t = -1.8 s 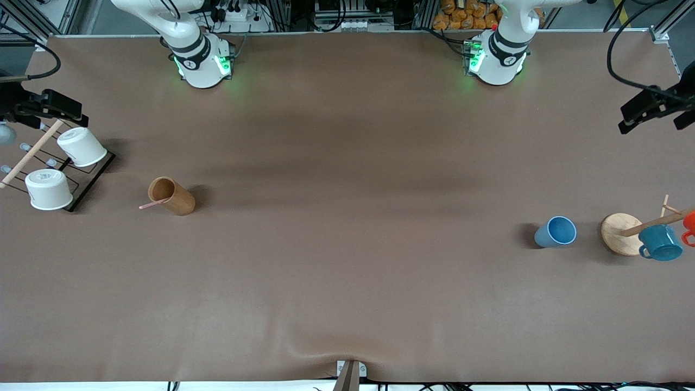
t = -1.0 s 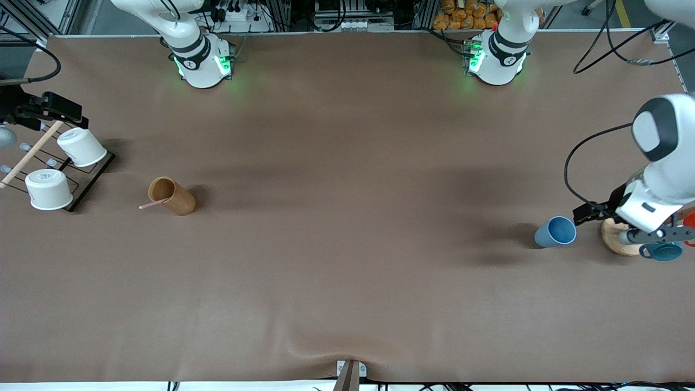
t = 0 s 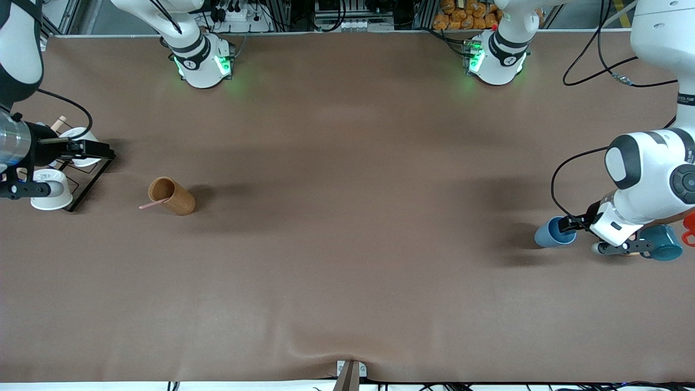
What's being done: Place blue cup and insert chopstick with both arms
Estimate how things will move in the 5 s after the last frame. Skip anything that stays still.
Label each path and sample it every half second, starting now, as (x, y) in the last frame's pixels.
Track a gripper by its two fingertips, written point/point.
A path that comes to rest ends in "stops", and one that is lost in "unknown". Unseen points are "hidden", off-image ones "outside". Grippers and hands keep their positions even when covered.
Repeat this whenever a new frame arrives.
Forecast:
blue cup: (555, 232) (538, 232) (516, 231) (445, 210) (389, 190) hidden hidden hidden hidden (353, 175) (353, 175)
pink chopstick: (159, 202) (159, 202) (159, 202) (159, 202) (159, 202) (159, 202) (158, 201) (156, 200) (154, 197) (151, 193) (149, 188)
robot's left gripper: (562, 230)/(586, 228) (567, 229)/(571, 229) (530, 231)/(531, 231) (458, 212)/(460, 212) (399, 185)/(401, 186) (369, 177)/(371, 177) (358, 176)/(368, 177) (373, 192)/(405, 189) (411, 184)/(447, 176) (449, 154)/(488, 142) (502, 171)/(541, 155)
robot's right gripper: (72, 156)/(111, 155) (90, 179)/(127, 179) (109, 201)/(142, 201) (123, 205)/(155, 204) (128, 205)/(156, 204) (132, 204)/(157, 205) (143, 204)/(148, 205) (144, 205)/(147, 205) (138, 204)/(141, 204) (132, 197)/(135, 197) (124, 194)/(128, 194)

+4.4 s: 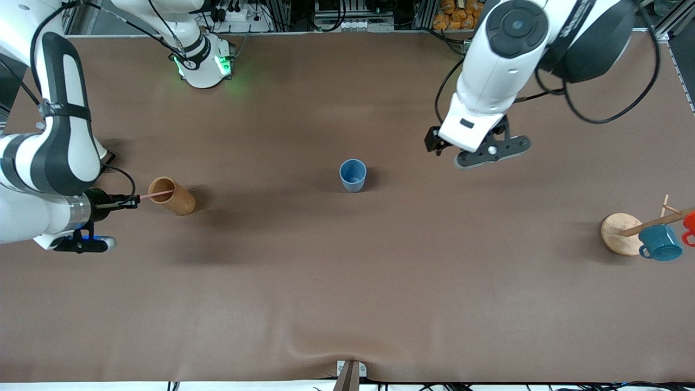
pink chopstick: (152, 194) (149, 189) (147, 184) (173, 185) (226, 192) (300, 175) (327, 166) (347, 160) (352, 165) (353, 171) (353, 175)
robot's left gripper: (438, 153)/(477, 142) (495, 172)/(534, 156) (515, 172)/(556, 156) (590, 165)/(640, 157) (609, 149)/(661, 144) (612, 139)/(664, 134) (612, 132)/(664, 127) stops
robot's right gripper: (134, 198)/(137, 199) (127, 195)/(130, 194) (116, 187)/(120, 187) (138, 176)/(142, 174) (207, 187)/(211, 184) (291, 165)/(294, 163) (330, 154)/(333, 152) (342, 144)/(345, 142) (347, 151)/(350, 149) (351, 157)/(353, 155) (348, 161)/(351, 159)

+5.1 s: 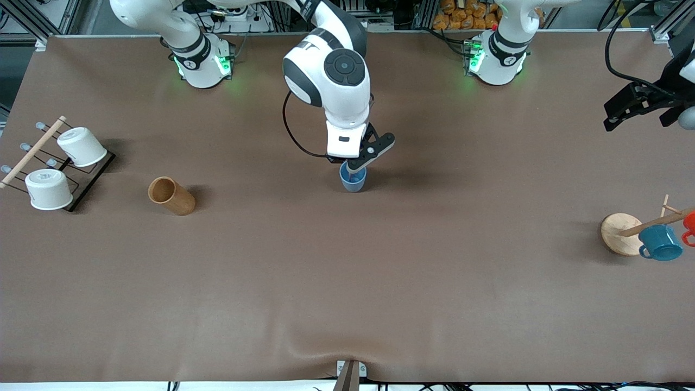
robot's left gripper: (609, 127)/(660, 122) (611, 127)/(663, 122) (613, 130)/(664, 125) (621, 133)/(672, 126) (621, 133)/(671, 126) (612, 138)/(662, 132) (603, 141)/(653, 136) (593, 142)/(640, 139) (592, 141)/(639, 138) (596, 145)/(643, 142) (601, 143)/(650, 139)
robot's right gripper: (348, 161)/(351, 159) (348, 162)/(351, 160) (340, 166)/(358, 153) (337, 166)/(362, 147) (327, 158)/(355, 139) (288, 170)/(321, 153) (221, 182)/(259, 169) (139, 175)/(180, 166) (64, 144)/(107, 139) (20, 114)/(63, 114) (26, 104)/(70, 105)

